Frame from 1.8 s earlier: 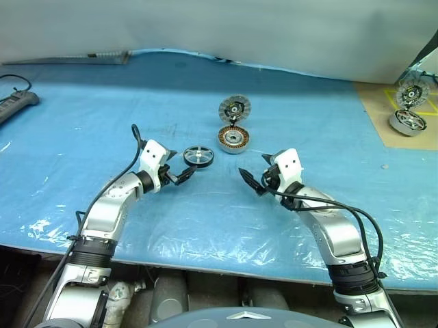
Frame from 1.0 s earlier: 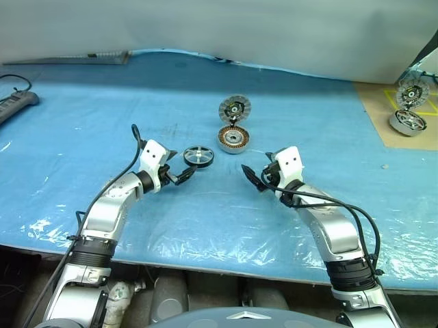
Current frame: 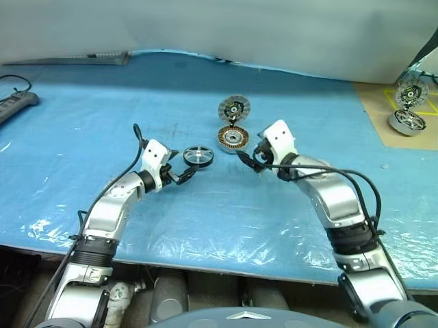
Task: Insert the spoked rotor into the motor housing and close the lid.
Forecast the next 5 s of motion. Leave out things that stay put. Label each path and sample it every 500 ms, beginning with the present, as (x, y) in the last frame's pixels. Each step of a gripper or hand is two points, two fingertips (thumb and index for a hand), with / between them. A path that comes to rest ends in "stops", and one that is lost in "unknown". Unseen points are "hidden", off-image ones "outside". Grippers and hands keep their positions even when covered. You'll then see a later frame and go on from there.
motor housing with copper windings: (233, 139) (233, 139) (233, 139) (233, 139) (235, 148) (239, 168) (235, 180) (229, 186) stops
round metal motor lid: (235, 109) (235, 109) (235, 109) (235, 109) (237, 119) (244, 137) (245, 147) (238, 152) stops
left gripper: (179, 151)/(198, 165) (182, 151)/(201, 165) (184, 150)/(204, 165) (185, 150)/(205, 165) (185, 151)/(205, 166) (187, 154)/(207, 171) (188, 157)/(207, 175) (188, 159)/(207, 177) (190, 162)/(209, 181) (191, 164)/(208, 184) (191, 165)/(208, 186)
right gripper: (236, 152)/(258, 135) (231, 154)/(246, 136) (225, 156)/(234, 138) (228, 151)/(231, 140) (230, 161)/(233, 150) (232, 181)/(235, 168) (225, 192)/(230, 180) (207, 189)/(224, 168) (218, 195)/(234, 172) (255, 194)/(275, 176) (263, 169)/(277, 163)

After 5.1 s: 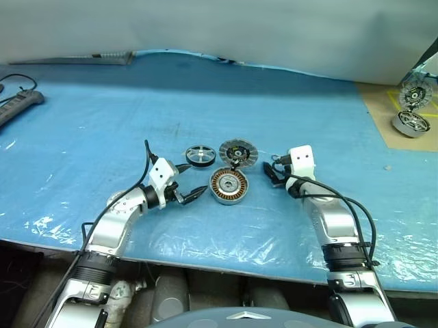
small dark ring washer: (273, 157) hidden (273, 171) (249, 176) (224, 181) stops
right gripper: (264, 163)/(276, 159) (268, 160)/(273, 157) (272, 173)/(272, 169) (247, 178)/(249, 174) (222, 183)/(225, 178) (221, 185)/(226, 175) (220, 189)/(228, 174) (224, 183)/(229, 177) (224, 182)/(227, 179) (225, 181)/(228, 179) (230, 177)/(232, 174)

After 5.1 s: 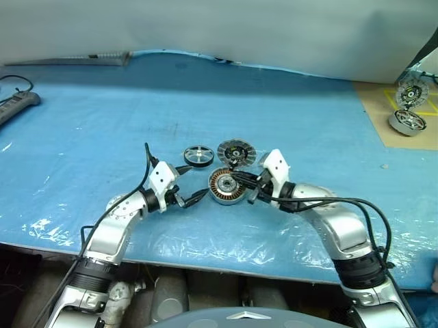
left gripper: (192, 167)/(209, 189) (164, 139)/(184, 155) (165, 130)/(181, 143) (177, 136)/(188, 150) (188, 132)/(199, 147) (198, 132)/(210, 148) (205, 138)/(214, 151) (206, 147)/(210, 157) (205, 148)/(208, 156) (207, 153)/(208, 161) (206, 156)/(207, 163)
right gripper: (231, 176)/(233, 173) (237, 180)/(239, 178) (240, 185)/(242, 182) (241, 179)/(243, 177) (242, 183)/(244, 181) (241, 181)/(243, 179) stops
human hand: (432, 288)/(436, 277) (422, 292)/(429, 279) (424, 296)/(431, 282) (426, 299)/(433, 286) (426, 299)/(433, 286) (426, 300)/(433, 286) (426, 301)/(433, 287) stops

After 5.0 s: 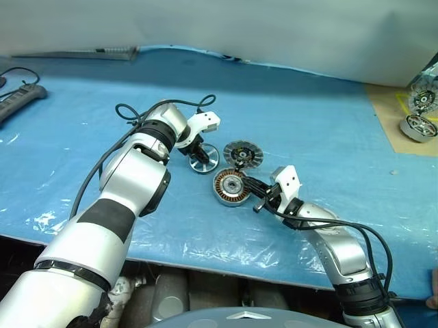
spoked rotor: (204, 158) (190, 156) (172, 153) (194, 158) (211, 172) (221, 174) (227, 176) (231, 180) (230, 182) stops
left gripper: (206, 156)/(207, 163) (190, 151)/(193, 160) (170, 146)/(175, 156) (190, 148)/(195, 163) (210, 161)/(210, 178) (220, 163)/(219, 179) (226, 165)/(223, 181) (228, 164)/(218, 187) (232, 162)/(224, 181) (222, 173)/(218, 184) (211, 184)/(212, 187)
right gripper: (241, 179)/(243, 177) (246, 180)/(248, 178) (253, 181)/(255, 179) (261, 199)/(263, 197) (253, 206)/(255, 204) (248, 206)/(250, 204) (245, 204)/(247, 202) (244, 203)/(246, 201) (245, 203)/(247, 201) (262, 173)/(264, 171) (279, 142)/(281, 141)
human hand: (428, 303)/(435, 290) (428, 304)/(436, 290) (428, 304)/(436, 290) (427, 302)/(435, 288) (428, 303)/(436, 289) (427, 301)/(435, 287) (427, 299)/(435, 286) (426, 299)/(434, 285) (426, 299)/(434, 285) (423, 290)/(427, 277) (419, 282)/(420, 269)

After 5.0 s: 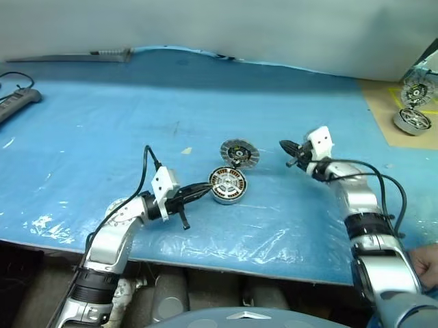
round metal motor lid: (240, 153) (240, 153) (232, 165) (223, 180) (225, 180) (224, 181) (234, 158) (236, 155) (236, 156) (236, 156) (230, 169)
left gripper: (211, 184)/(212, 187) (202, 186)/(203, 188) (201, 184)/(202, 186) (201, 184)/(202, 187) (201, 186)/(201, 188) (199, 187)/(200, 189) (200, 181)/(201, 183) (199, 183)/(200, 185) (198, 184)/(198, 187) (195, 187)/(196, 189) (194, 189)/(195, 191)
right gripper: (279, 142)/(281, 141) (242, 135)/(244, 133) (230, 149)/(232, 147) (220, 166)/(222, 164) (228, 167)/(230, 165) (249, 179)/(251, 177) (252, 180)/(254, 178) (255, 178)/(257, 175) (254, 145)/(256, 143) (236, 134)/(238, 131) (221, 157)/(223, 154)
human hand: (419, 282)/(420, 269) (422, 282)/(420, 269) (417, 281)/(418, 269) (415, 281)/(417, 269) (395, 165)/(395, 153) (258, 190)/(244, 156) (241, 155)/(225, 141) (338, 180)/(325, 168) outside outside outside

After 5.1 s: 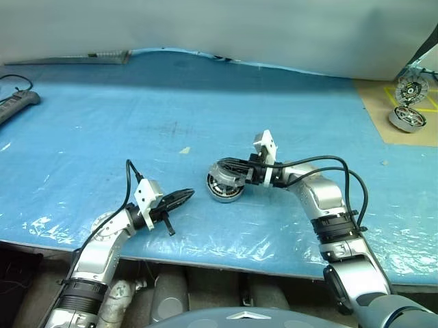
round metal motor lid: (228, 172) (224, 181) (226, 180) (225, 181) (227, 182) (225, 180) stops
left gripper: (194, 189)/(194, 192) (194, 184)/(194, 186) (190, 172)/(191, 174) (192, 176)/(193, 179) (192, 182)/(193, 184) (192, 181)/(192, 184) (192, 180)/(193, 183) (194, 176)/(195, 178) (189, 157)/(190, 159) (197, 162)/(198, 164) (206, 167)/(207, 170)
right gripper: (218, 163)/(220, 160) (211, 173)/(213, 171) (225, 168)/(233, 159) (223, 179)/(234, 161) (219, 189)/(231, 166) (217, 187)/(228, 167) stops

